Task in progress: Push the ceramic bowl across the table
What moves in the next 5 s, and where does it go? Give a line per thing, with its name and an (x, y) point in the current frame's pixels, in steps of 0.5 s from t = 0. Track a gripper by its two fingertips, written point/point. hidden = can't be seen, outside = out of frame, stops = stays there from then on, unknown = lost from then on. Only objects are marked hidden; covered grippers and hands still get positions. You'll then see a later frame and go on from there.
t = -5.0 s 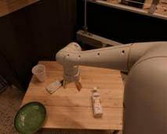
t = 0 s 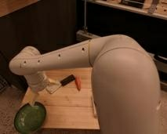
robot's right gripper: (34, 104)/(54, 85) (33, 105)/(54, 86) (33, 106)/(53, 87) (33, 108)/(52, 88) (32, 109)/(52, 89) (37, 107)/(48, 94) (36, 108)/(44, 98) (35, 108)/(40, 102) (34, 111)/(39, 104) (35, 110)/(37, 107) (35, 111)/(37, 108)

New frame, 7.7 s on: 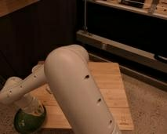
green ceramic bowl: (30, 118) (30, 118) (30, 118) (30, 118) (30, 118) (30, 118) (30, 118) (30, 118) (32, 116) (34, 115) (36, 113)
robot's right gripper: (38, 114)/(40, 111) (38, 115)/(41, 111) (39, 115)/(41, 112) (38, 115)/(41, 112) (39, 115)/(42, 112) (38, 114)/(40, 112) (38, 115)/(40, 112) (38, 114)/(41, 112) (41, 114)/(43, 111) (42, 111)/(44, 109) (43, 110)/(45, 108)

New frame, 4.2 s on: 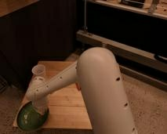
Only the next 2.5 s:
green ceramic bowl: (33, 116) (35, 114) (36, 113) (37, 112) (37, 111) (38, 111)
robot's right gripper: (41, 113)/(43, 110) (43, 111)/(45, 108) (44, 110)/(46, 108) (44, 109)/(46, 106) (45, 108)/(47, 106) (46, 108)/(48, 105)

